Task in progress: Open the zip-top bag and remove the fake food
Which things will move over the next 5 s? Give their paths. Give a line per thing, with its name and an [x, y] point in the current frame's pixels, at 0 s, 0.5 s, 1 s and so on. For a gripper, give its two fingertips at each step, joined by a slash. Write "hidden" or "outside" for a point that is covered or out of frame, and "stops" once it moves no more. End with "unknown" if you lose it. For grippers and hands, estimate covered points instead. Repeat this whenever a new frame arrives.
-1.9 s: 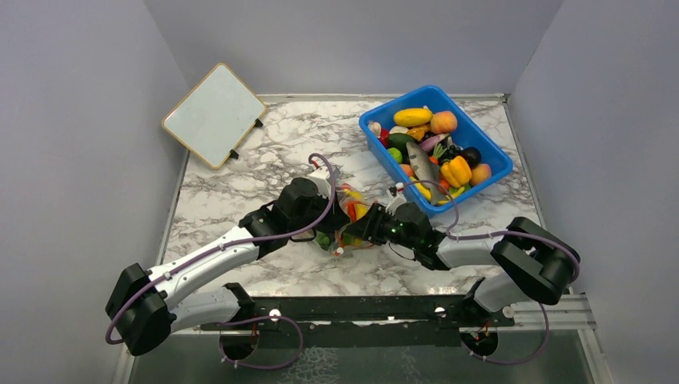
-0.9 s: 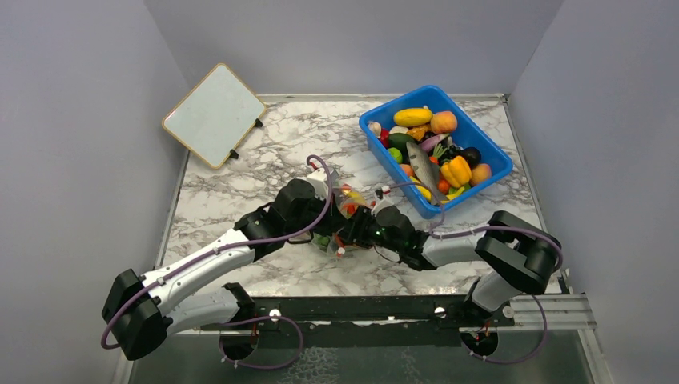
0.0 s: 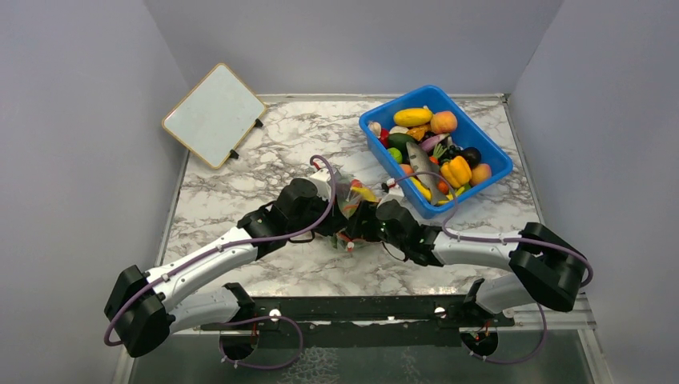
robot's right gripper: [343, 222]/[362, 224] [344, 220]/[353, 221] [338, 217]/[353, 217] [328, 231]/[343, 228] [330, 228]/[344, 226] [324, 237]/[335, 231] [338, 226]/[350, 223] [342, 218]/[361, 219] [337, 224]/[354, 224] [349, 225]/[364, 223] [363, 214]/[378, 207]

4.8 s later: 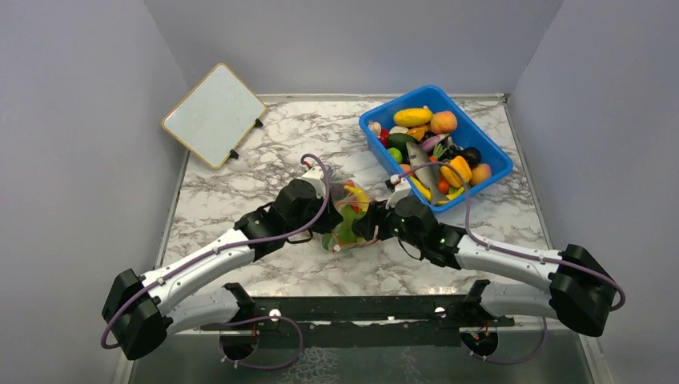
dark purple toy fruit with green top: [361, 225] [397, 188] [444, 157] [430, 139] [425, 137] [422, 134] stops
robot's right gripper: [355, 223]/[370, 218] [390, 185]/[408, 180] [443, 163]/[462, 167] [425, 131]/[439, 136] [419, 137]/[438, 143] [424, 136]/[429, 138] [417, 141]/[425, 144] [405, 178]/[413, 179] [376, 208]/[386, 204] [356, 233]/[368, 231] [346, 224]/[358, 227]

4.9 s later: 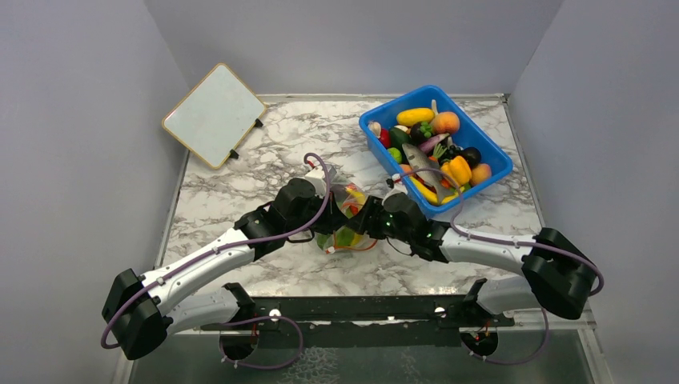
yellow toy banana: [361, 214] [361, 214] [359, 216] [359, 217] [359, 216] [359, 213] [350, 215] [348, 216] [350, 217] [347, 217] [354, 221]
robot's right gripper: [346, 223]/[358, 225] [362, 223]/[372, 228] [354, 224]/[362, 229] [353, 220]/[361, 228] [354, 225]/[363, 234] [355, 221]/[361, 227] [344, 222]/[353, 224] [341, 230]/[356, 235] [349, 230]/[356, 233] [344, 230]/[352, 230] [356, 239]/[364, 238]

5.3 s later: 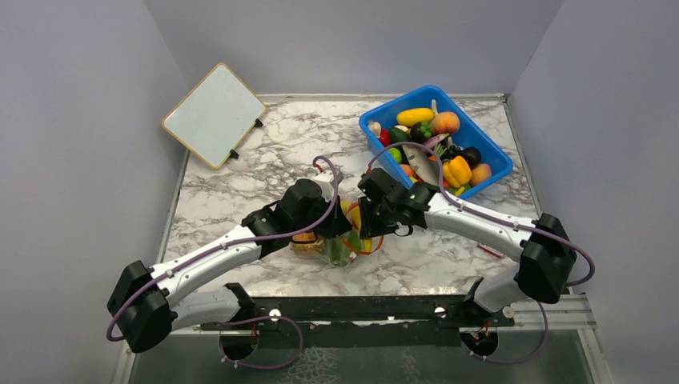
yellow toy banana: [359, 223] [356, 217] [368, 219] [390, 239] [413, 221] [440, 176] [468, 158] [471, 161] [473, 164] [469, 166] [464, 168]
robot's right gripper: [363, 236]/[371, 234] [357, 225]/[365, 223] [372, 232]/[379, 229] [397, 258]/[405, 255] [419, 237]/[428, 235] [453, 187]/[463, 188] [472, 168]/[481, 170] [469, 170]/[490, 174] [476, 157]/[494, 162] [459, 158]/[466, 160] [462, 151]/[477, 155]

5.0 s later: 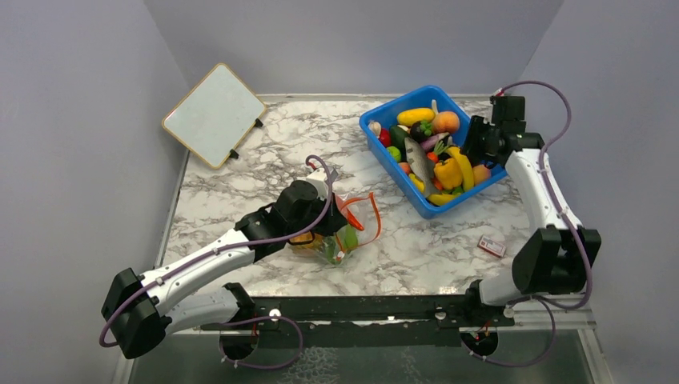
robot's right gripper: [462, 150]/[477, 154] [412, 180]/[419, 173] [363, 226]/[369, 217] [348, 226]/[358, 218] [341, 226]/[353, 219] [337, 221]/[351, 218] [348, 225]/[353, 224] [348, 229]/[353, 229] [347, 244]/[353, 242] [341, 234]/[347, 233] [351, 237]/[355, 236]

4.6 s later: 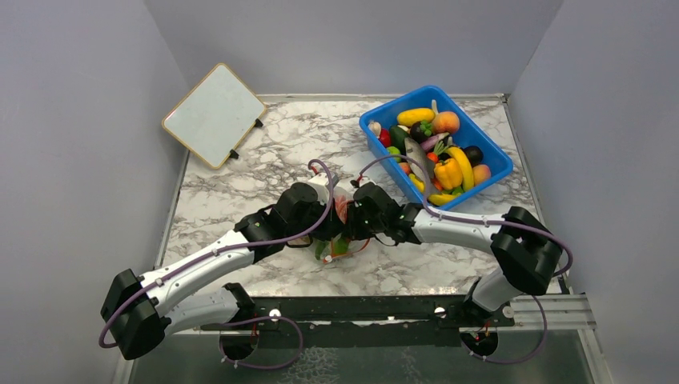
orange toy carrot: [345, 214] [351, 227] [360, 243] [380, 213] [424, 170] [458, 152] [474, 167] [480, 175] stops
robot's right gripper: [343, 233]/[348, 232] [353, 243]/[357, 242] [368, 263]/[372, 261] [384, 253]/[388, 251] [415, 197]/[421, 196] [440, 175]/[446, 175] [461, 177]/[467, 180] [460, 172]/[475, 180] [444, 161]/[458, 164] [406, 196]/[412, 189] [366, 236]/[370, 226]

